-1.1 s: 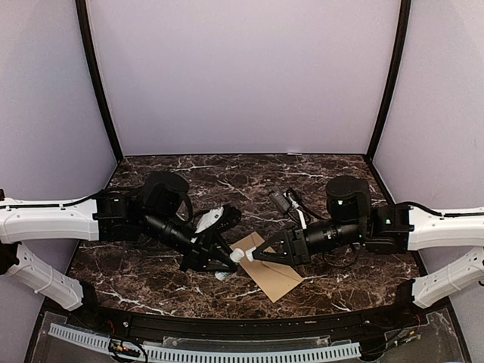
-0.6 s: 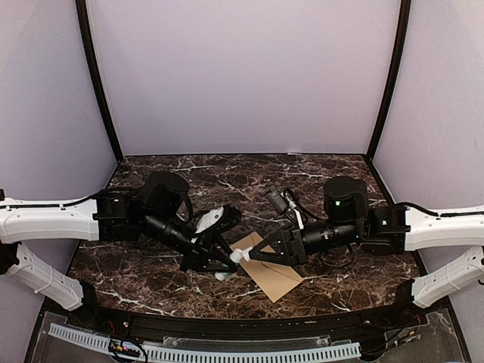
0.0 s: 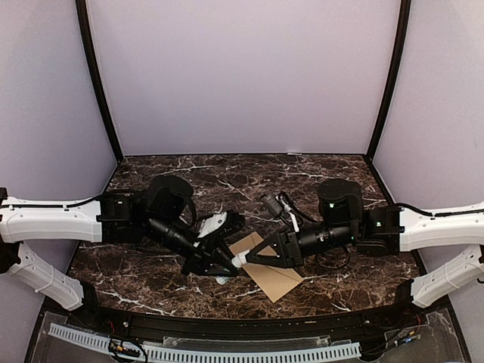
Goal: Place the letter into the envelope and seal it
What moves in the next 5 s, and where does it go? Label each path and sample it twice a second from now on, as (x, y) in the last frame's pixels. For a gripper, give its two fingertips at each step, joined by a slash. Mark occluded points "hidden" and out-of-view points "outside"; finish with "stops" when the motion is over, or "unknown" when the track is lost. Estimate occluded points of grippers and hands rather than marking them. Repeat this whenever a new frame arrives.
green and white glue stick: (230, 269) (228, 274) (226, 280) (225, 281) (223, 283) (218, 285) (212, 288) (219, 278) (225, 265) stops
white glue stick cap: (242, 258) (240, 264) (237, 269) (236, 271) (233, 274) (229, 276) (223, 278) (230, 266) (233, 252) stops
robot's left gripper: (238, 265)/(237, 273) (237, 270)/(235, 278) (234, 276)/(233, 283) (233, 278)/(232, 285) (231, 279)/(230, 285) (227, 280)/(226, 286) (221, 282)/(221, 288) (224, 280)/(223, 286) (232, 260)/(231, 267) stops
robot's right gripper: (247, 259)/(249, 257) (245, 265)/(247, 262) (241, 270)/(244, 267) (239, 273)/(242, 270) (236, 275)/(238, 272) (229, 278)/(233, 275) (224, 281)/(227, 278) (225, 280)/(230, 276) (244, 263)/(260, 253) (228, 258)/(243, 251) (225, 253)/(233, 250)

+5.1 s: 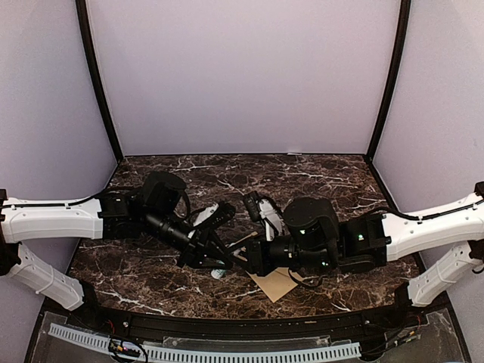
green and white glue stick: (225, 263) (226, 263) (233, 265) (251, 266) (297, 265) (317, 272) stops
white glue stick cap: (235, 250) (237, 251) (243, 254) (248, 256) hidden hidden hidden hidden (320, 265) stops
robot's left gripper: (232, 259)/(231, 266) (231, 259)/(231, 266) (231, 259)/(231, 265) (231, 244)/(231, 267) (166, 173)/(186, 182) (141, 161)/(164, 165) (140, 161)/(164, 165) (140, 161)/(164, 165) (145, 166)/(167, 165) (108, 187)/(125, 174) (92, 197)/(112, 188)
robot's right gripper: (225, 253)/(234, 249) (225, 253)/(232, 251) (225, 254)/(232, 251) (244, 253)/(250, 250) (300, 251)/(307, 249) (319, 258)/(326, 257) (315, 260)/(323, 259) (308, 262)/(328, 259) (283, 228)/(317, 223) (328, 182)/(353, 188) (367, 190)/(391, 196)

